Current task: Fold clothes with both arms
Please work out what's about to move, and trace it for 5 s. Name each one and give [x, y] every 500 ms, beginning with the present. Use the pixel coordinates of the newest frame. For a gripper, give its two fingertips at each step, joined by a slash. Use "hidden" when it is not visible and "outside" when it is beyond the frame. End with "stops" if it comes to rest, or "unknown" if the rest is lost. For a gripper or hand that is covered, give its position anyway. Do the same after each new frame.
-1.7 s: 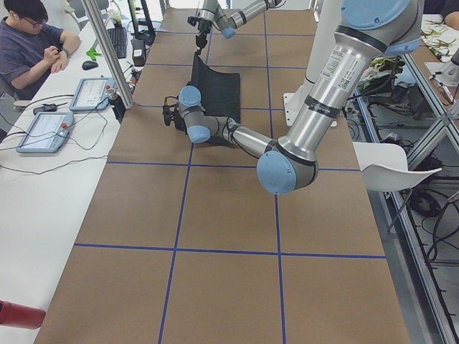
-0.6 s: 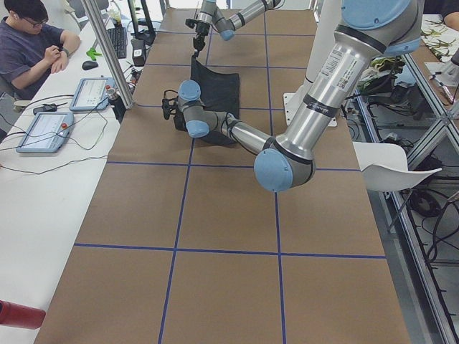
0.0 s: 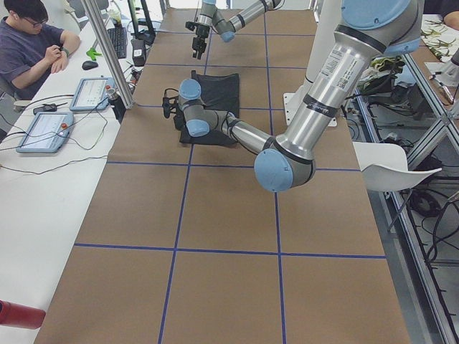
black garment: [211, 109] [211, 109] [211, 109] [211, 109] [211, 109] [211, 109] [211, 109] [217, 109] [229, 109] [236, 108] [238, 109]
robot's left gripper: [186, 124]/[186, 117] [184, 127]/[182, 109] [183, 122]/[182, 104] [185, 118]/[184, 100] [185, 117]/[184, 99] [185, 117]/[184, 98] [185, 117]/[184, 98] [185, 117]/[184, 98] [184, 117]/[183, 99] [185, 118]/[183, 100] [186, 121]/[185, 103]
robot's right gripper: [196, 58]/[199, 59] [198, 57]/[205, 59] [213, 63]/[221, 62] [226, 73]/[233, 70] [229, 75]/[236, 72] [230, 77]/[237, 73] [233, 79]/[237, 77] [240, 77]/[240, 76] [267, 76]/[267, 76] [286, 78]/[286, 78] [276, 72]/[277, 71]

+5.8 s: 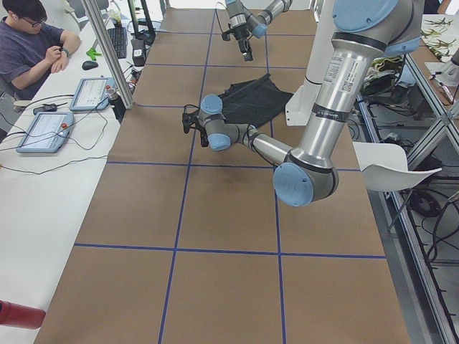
black garment: [242, 109] [242, 109] [242, 109] [242, 109] [242, 109] [238, 108] [231, 107] [225, 105] [220, 105] stops
robot's left gripper: [202, 143]/[201, 126] [215, 146]/[214, 130] [222, 147]/[220, 131] [223, 147]/[221, 133] [222, 141]/[222, 138] [221, 136]/[220, 136] [201, 130]/[200, 130] [182, 117]/[182, 117] [173, 105]/[173, 104] [169, 98]/[169, 97] [170, 97]/[170, 81]
robot's right gripper: [249, 60]/[253, 60] [245, 58]/[249, 58] [244, 58]/[248, 58] [244, 57]/[248, 57] [243, 57]/[248, 57] [241, 56]/[246, 56] [238, 53]/[243, 54] [236, 52]/[241, 52] [235, 51]/[241, 52] [233, 49]/[239, 50] [231, 48]/[236, 49]

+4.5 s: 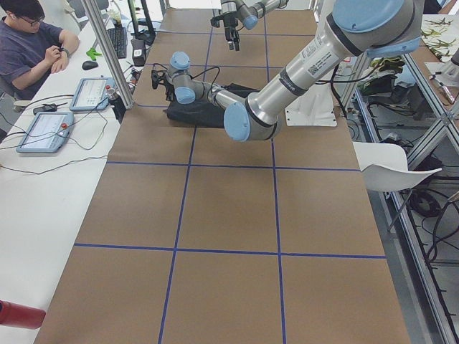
robot's left gripper: [169, 98]/[168, 96] [171, 97]/[170, 82] [177, 106]/[176, 90] [178, 103]/[178, 86] [183, 105]/[182, 88] [184, 106]/[184, 89] [185, 106]/[184, 89] [194, 110]/[194, 93] [201, 111]/[201, 94] [204, 116]/[204, 100] [213, 131]/[215, 114]
robot's right gripper: [233, 49]/[238, 50] [230, 47]/[236, 49] [229, 41]/[232, 45] [232, 32]/[233, 39] [236, 31]/[236, 39] [238, 30]/[238, 38] [239, 31]/[238, 39] [246, 42]/[247, 48] [249, 59]/[251, 61] [256, 83]/[258, 78] [260, 92]/[259, 83]

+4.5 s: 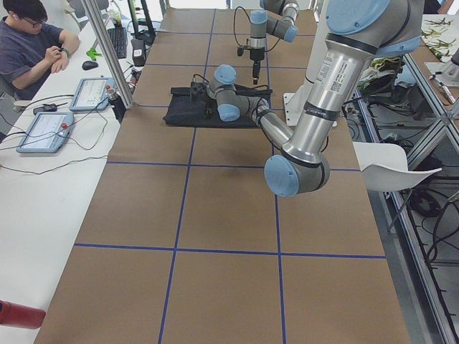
robot's left gripper: [205, 117]/[204, 100] [214, 132]/[215, 115] [219, 137]/[221, 120] stops
robot's right gripper: [257, 84]/[258, 79] [260, 92]/[259, 83] [260, 92]/[257, 82] [265, 94]/[262, 84] [269, 94]/[265, 84] [271, 92]/[268, 85] [272, 92]/[269, 85] [271, 93]/[268, 86] [266, 90]/[263, 84] [262, 86]/[259, 80] [260, 81]/[257, 75]

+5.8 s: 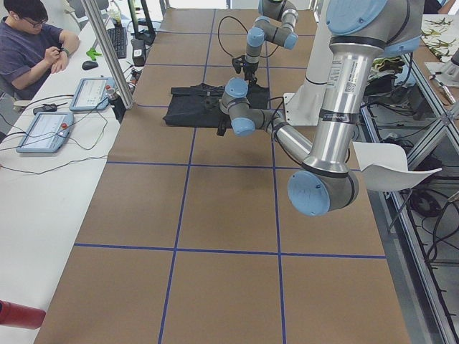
robot's right gripper: [251, 87]/[247, 80] [249, 89]/[245, 81] [248, 94]/[244, 85] [248, 93]/[244, 85] [248, 92]/[244, 85] [248, 92]/[244, 84] [243, 85]/[239, 77] [242, 78]/[239, 70] [239, 72]/[235, 65] [236, 76]/[232, 69] [232, 81]/[228, 73]

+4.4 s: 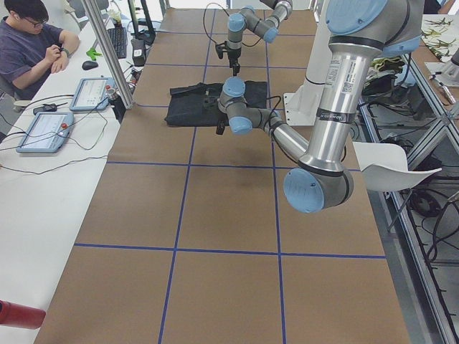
robot's right gripper: [236, 75]/[233, 67] [233, 80]/[229, 72] [228, 84]/[224, 75] [222, 85]/[218, 77] [218, 88]/[215, 79] [217, 87]/[213, 79] [212, 79]/[209, 70] [210, 69]/[206, 60] [211, 73]/[207, 64] [206, 79]/[203, 71] [205, 88]/[202, 79]

